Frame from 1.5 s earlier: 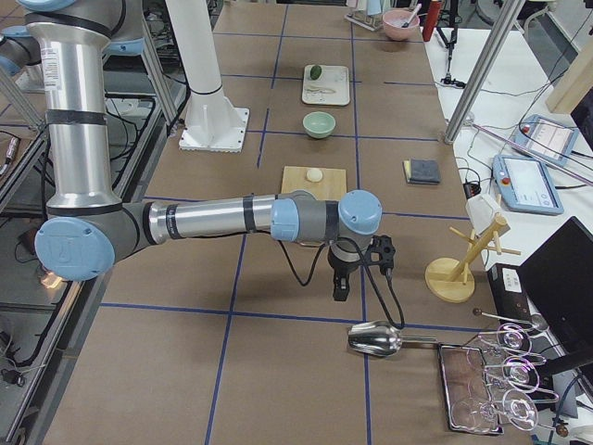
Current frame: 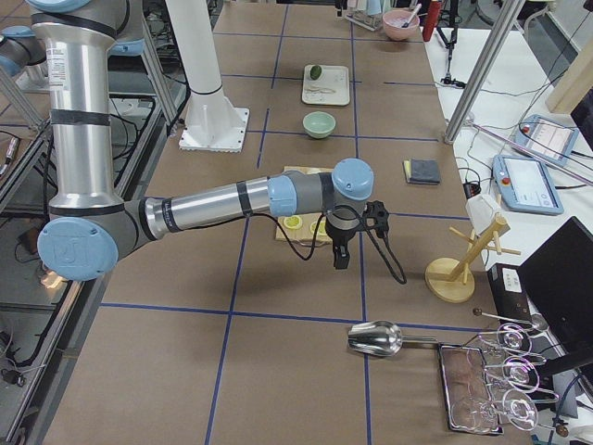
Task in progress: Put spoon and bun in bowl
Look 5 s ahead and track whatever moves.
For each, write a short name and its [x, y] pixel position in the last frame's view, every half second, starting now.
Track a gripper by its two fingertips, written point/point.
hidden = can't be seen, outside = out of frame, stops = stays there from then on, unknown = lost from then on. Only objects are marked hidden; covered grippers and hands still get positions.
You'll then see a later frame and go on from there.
white spoon: [321, 90] [321, 90] [321, 90] [321, 90] [321, 90] [321, 90] [321, 90] [322, 93] [325, 102] [329, 112] [329, 119]
left gripper: [341, 269]/[342, 264] [339, 250]/[340, 245] [336, 232]/[338, 227] [335, 229]/[337, 225] [333, 227]/[335, 223] [332, 226]/[334, 222] [331, 225]/[333, 221] [328, 219]/[330, 215] [320, 202]/[322, 198] [311, 186]/[313, 182] [307, 177]/[309, 173]
right gripper: [339, 17]/[339, 14] [337, 41]/[337, 38] [334, 64]/[334, 61] [329, 75]/[329, 72] [325, 87]/[325, 83] [324, 92]/[324, 88] [328, 92]/[328, 89] [330, 95]/[330, 92] [330, 104]/[330, 100] [330, 112]/[330, 109] [330, 117]/[330, 113]

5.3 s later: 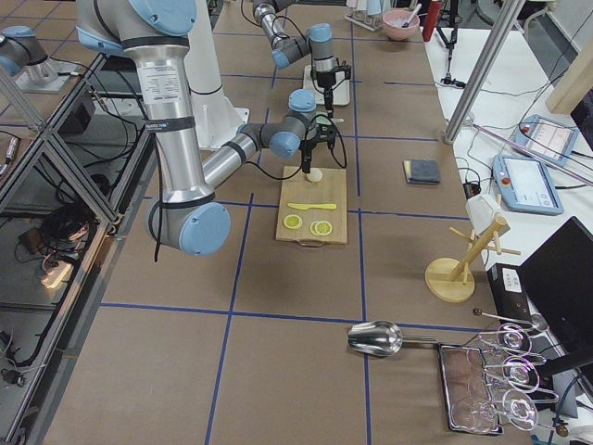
white bun: [314, 174] [314, 174] [314, 174] [314, 174] [315, 172] [318, 154] [322, 123] [320, 118] [317, 127] hidden hidden
left gripper: [306, 173]/[308, 170] [308, 175]/[309, 171] [309, 178]/[311, 172] [311, 180]/[313, 173] [312, 175]/[314, 169] [315, 155]/[317, 149] [319, 124]/[321, 118] [316, 118]/[318, 112] [317, 128]/[319, 122] [331, 153]/[332, 148] [344, 178]/[345, 174]
right gripper: [331, 119]/[331, 115] [333, 110]/[333, 107] [334, 102]/[334, 98] [336, 93]/[336, 90] [336, 90]/[336, 87] [338, 82]/[338, 78] [341, 70]/[341, 66] [340, 68]/[340, 64] [341, 66]/[341, 62] [343, 55]/[343, 51] [346, 44]/[346, 40]

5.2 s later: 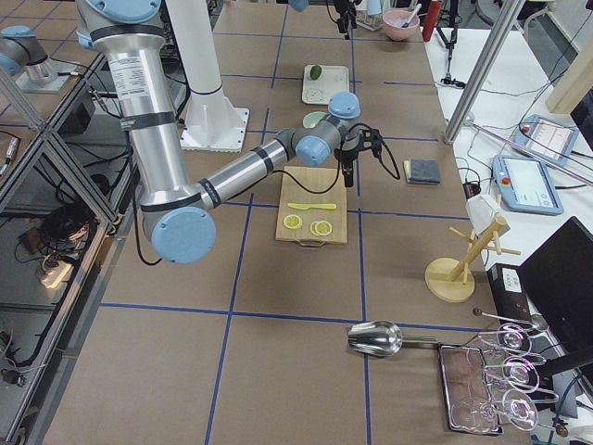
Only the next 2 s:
left gripper: [348, 187]/[349, 183] [354, 238]/[355, 233] [345, 258]/[346, 253] [335, 274]/[336, 269] [325, 288]/[326, 283]

